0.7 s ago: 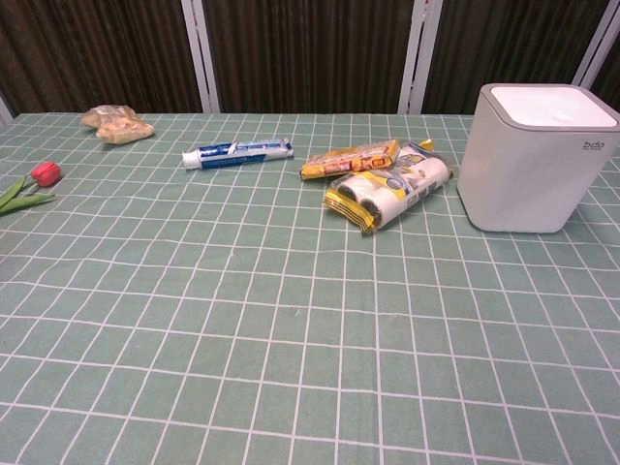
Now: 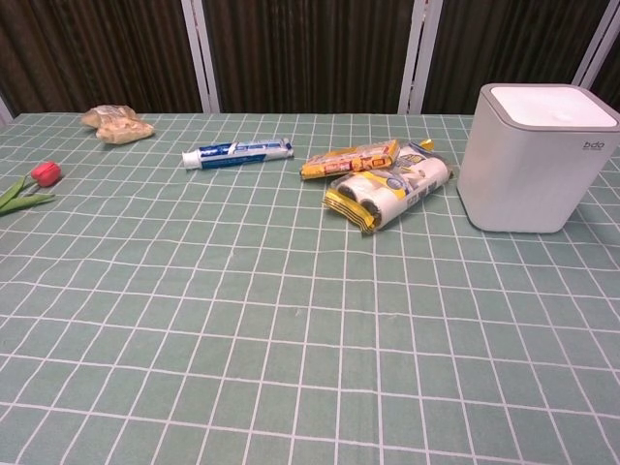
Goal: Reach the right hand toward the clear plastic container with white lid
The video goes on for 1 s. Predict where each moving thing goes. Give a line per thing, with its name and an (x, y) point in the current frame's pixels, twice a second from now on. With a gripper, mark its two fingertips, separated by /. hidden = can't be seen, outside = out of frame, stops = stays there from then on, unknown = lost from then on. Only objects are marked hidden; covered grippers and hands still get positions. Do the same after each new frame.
black robot gripper: outside (559, 117)/(601, 181) (568, 102)/(608, 169)

